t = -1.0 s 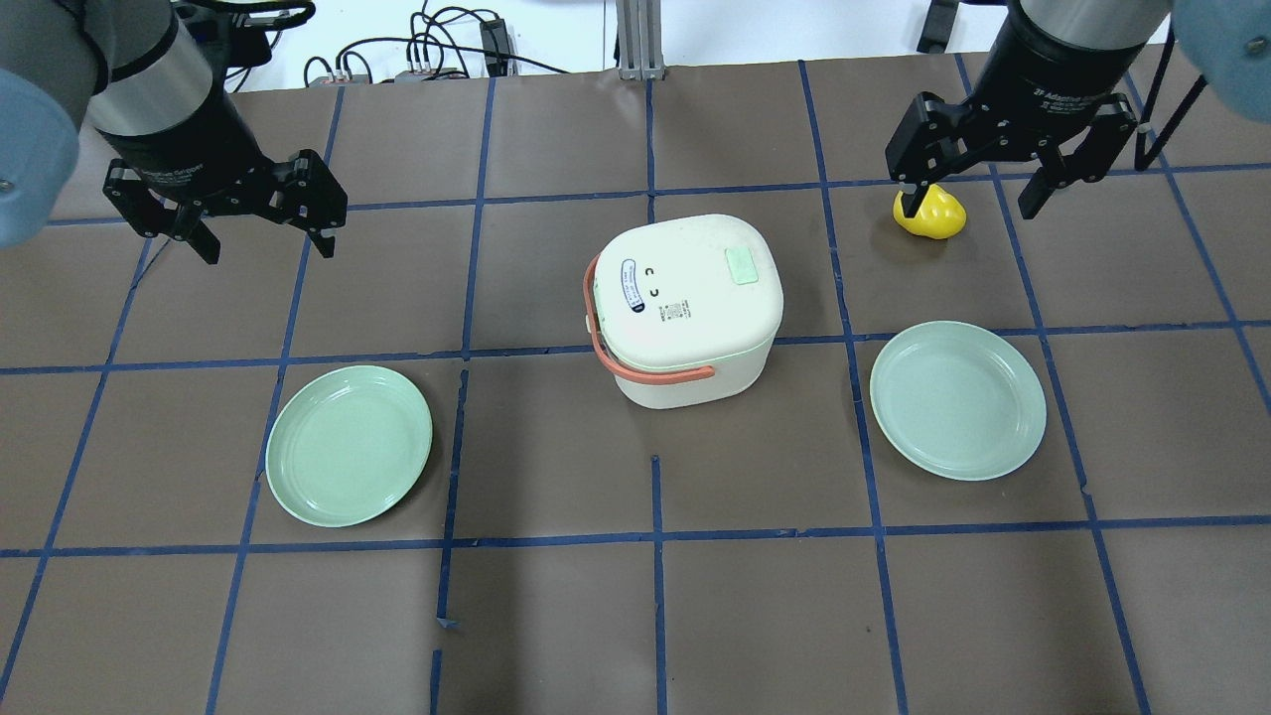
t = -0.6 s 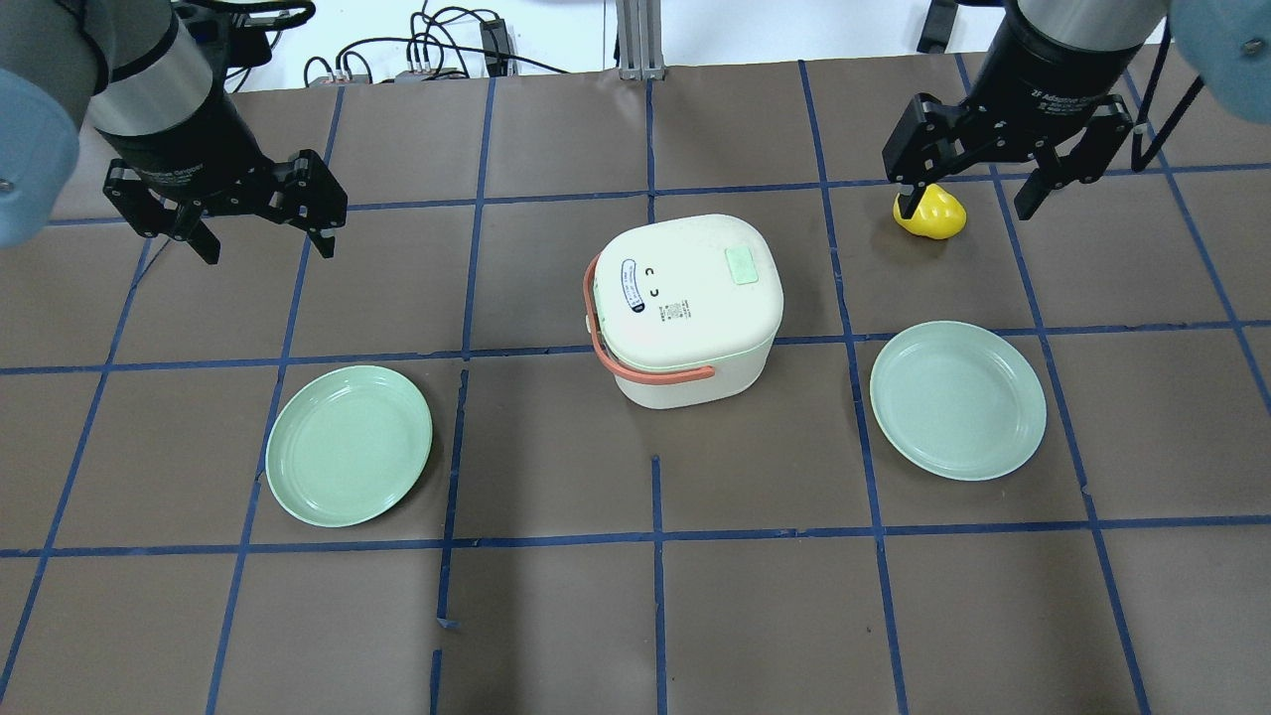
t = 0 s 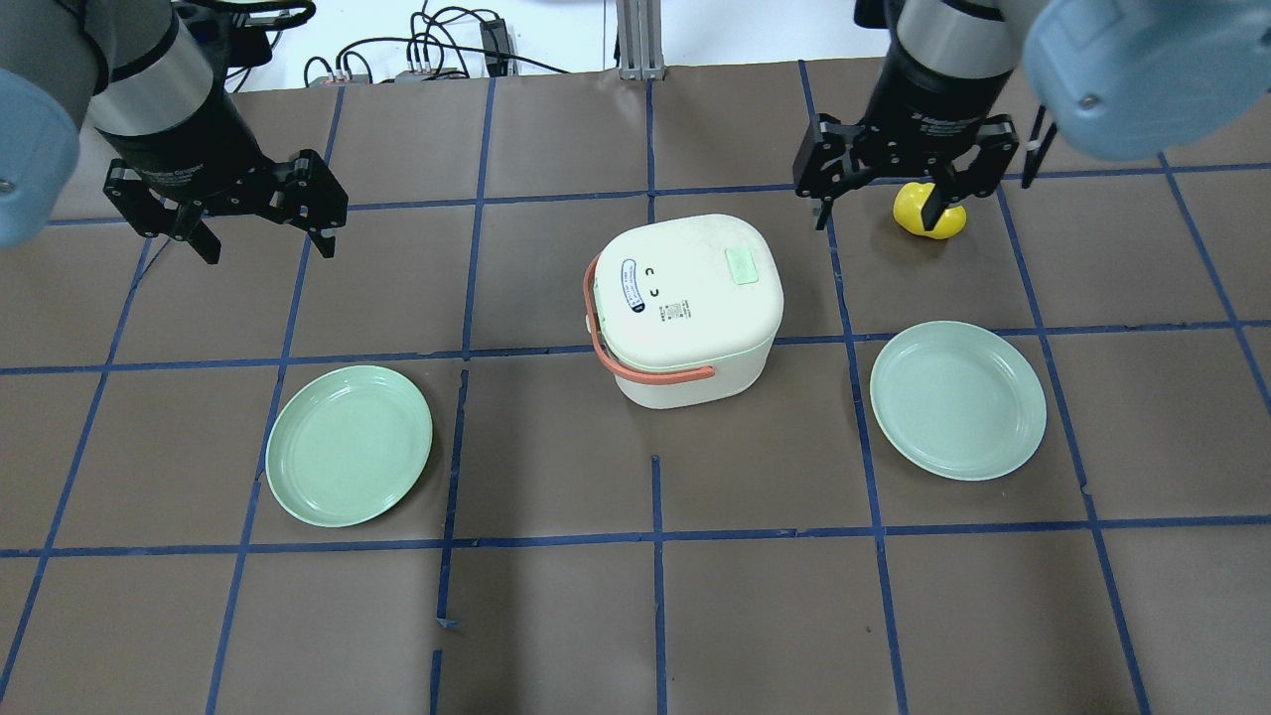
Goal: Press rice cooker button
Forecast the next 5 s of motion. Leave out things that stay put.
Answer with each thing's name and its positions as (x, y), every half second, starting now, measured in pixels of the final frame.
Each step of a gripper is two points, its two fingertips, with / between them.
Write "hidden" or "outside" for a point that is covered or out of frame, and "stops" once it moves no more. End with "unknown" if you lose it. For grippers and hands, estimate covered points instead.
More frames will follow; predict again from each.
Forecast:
robot's right gripper: (826, 221)/(926, 221) (741, 230)/(820, 227) (766, 244)/(774, 244) (761, 255)/(762, 255) (757, 259)/(758, 259) (754, 261)/(755, 261) (752, 263)/(753, 263) stops

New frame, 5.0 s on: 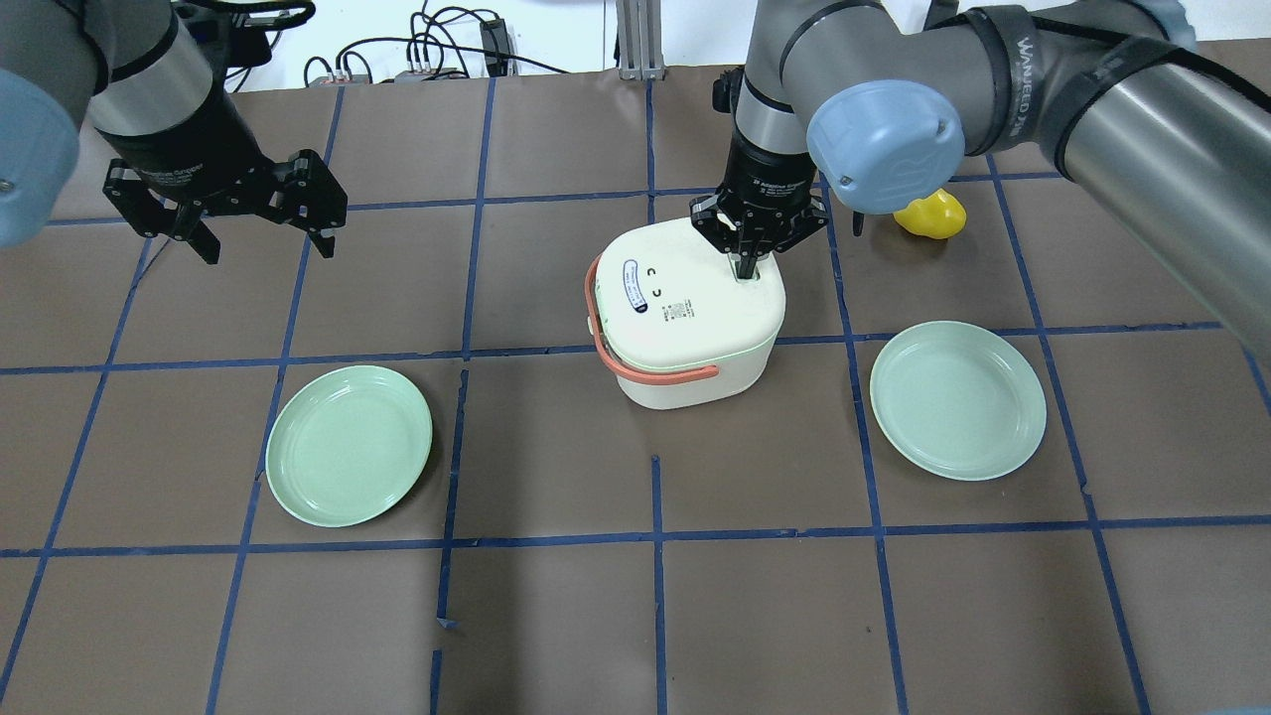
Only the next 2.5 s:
robot's right gripper: (745, 270)/(747, 270) (736, 247)/(752, 248) (720, 192)/(796, 196) (818, 172)/(912, 169) (894, 195)/(987, 193) (907, 203)/(1001, 200)

